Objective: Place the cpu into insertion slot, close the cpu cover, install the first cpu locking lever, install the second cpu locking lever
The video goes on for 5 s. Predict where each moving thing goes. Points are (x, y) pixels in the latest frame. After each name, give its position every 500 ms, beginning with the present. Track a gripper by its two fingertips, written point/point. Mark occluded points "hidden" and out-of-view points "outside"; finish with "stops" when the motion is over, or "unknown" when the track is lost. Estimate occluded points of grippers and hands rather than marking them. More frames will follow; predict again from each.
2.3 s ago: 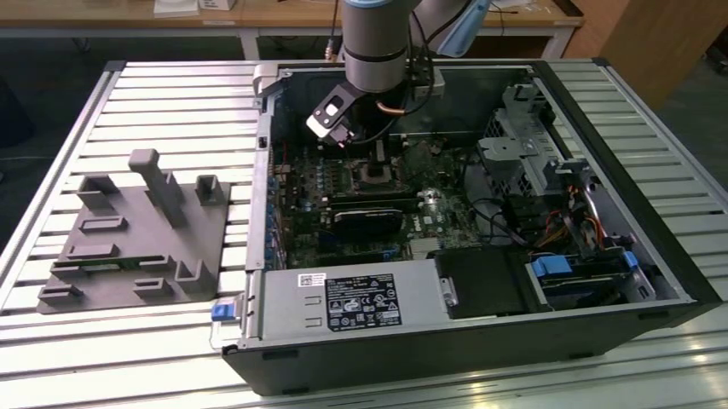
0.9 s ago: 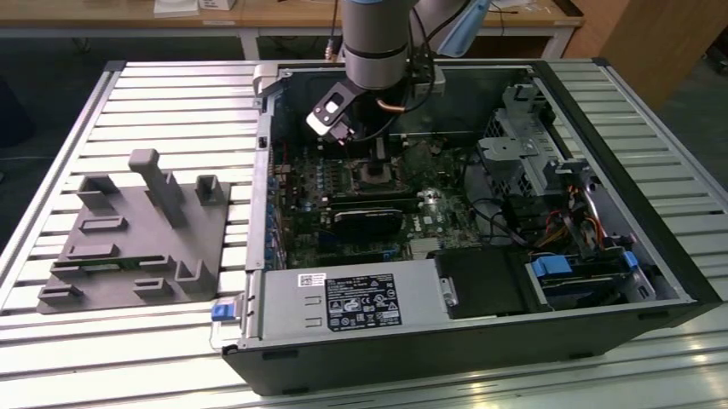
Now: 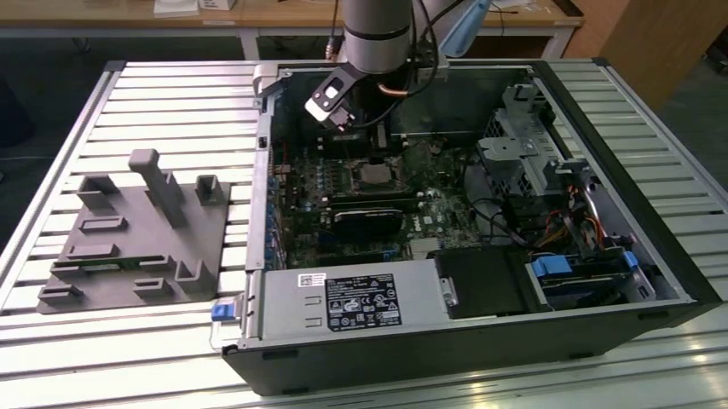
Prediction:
gripper: (377, 170)/(377, 170) (378, 164)/(378, 164) (378, 161)/(378, 161) (378, 161)/(378, 161) (378, 161)/(378, 161) (378, 160)/(378, 160) (379, 157)/(379, 157) (379, 157)/(379, 157) (386, 156)/(386, 156) (397, 156)/(397, 155) (409, 155)/(409, 155)

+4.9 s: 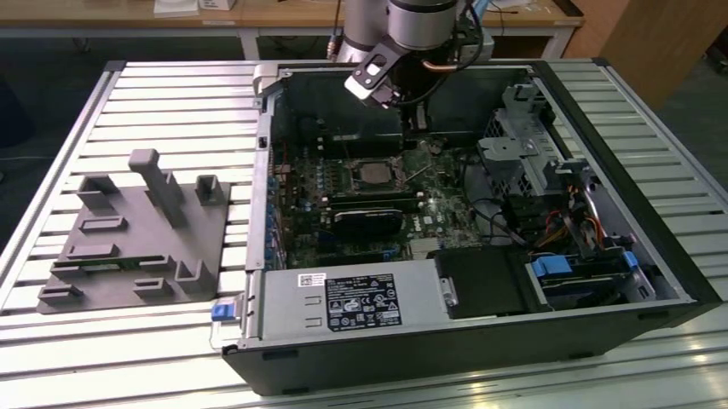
gripper: (407, 155)/(407, 155) (419, 155)/(419, 154) (431, 154)/(431, 154) (442, 153)/(442, 153) (444, 155)/(444, 155) (444, 159)/(443, 159) (443, 162)/(443, 161) (442, 162)/(442, 162) (441, 163)/(441, 162) stops

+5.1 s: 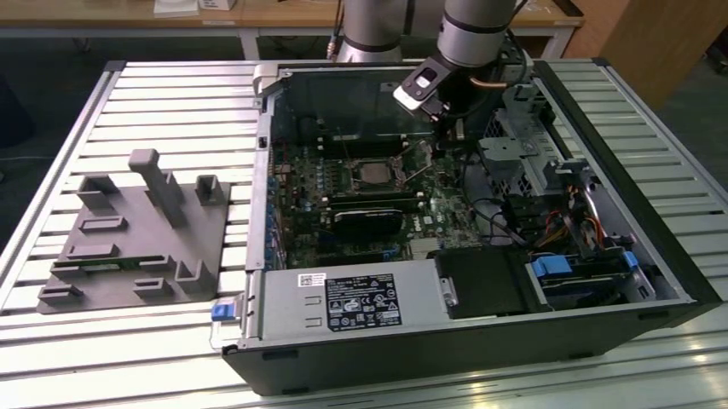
metal cpu cover: (413, 160) (413, 160) (412, 159) (410, 158) (408, 157) (404, 156) (399, 156) (388, 160) (377, 171) stops
gripper: (435, 163)/(435, 163) (434, 161)/(434, 161) (433, 160)/(433, 160) (428, 159)/(428, 159) (424, 158)/(423, 157) (418, 157)/(418, 157) (411, 157)/(411, 157) (406, 157)/(406, 157) (403, 158)/(403, 157) (399, 158)/(399, 158) (393, 159)/(393, 159)

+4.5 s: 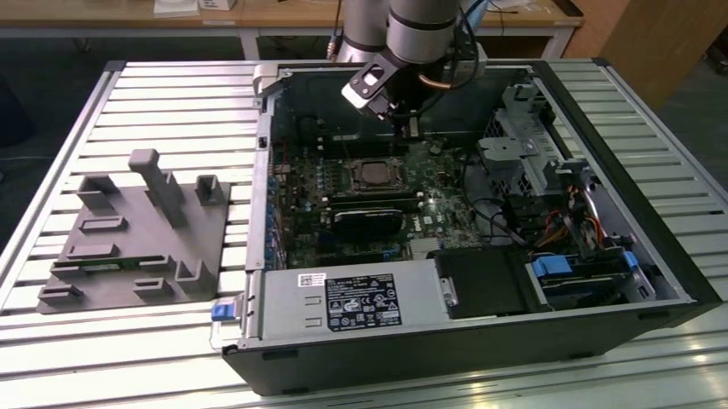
gripper: (399, 158)/(399, 158) (393, 159)/(393, 159) (388, 162)/(388, 162) (383, 165)/(383, 164) stops

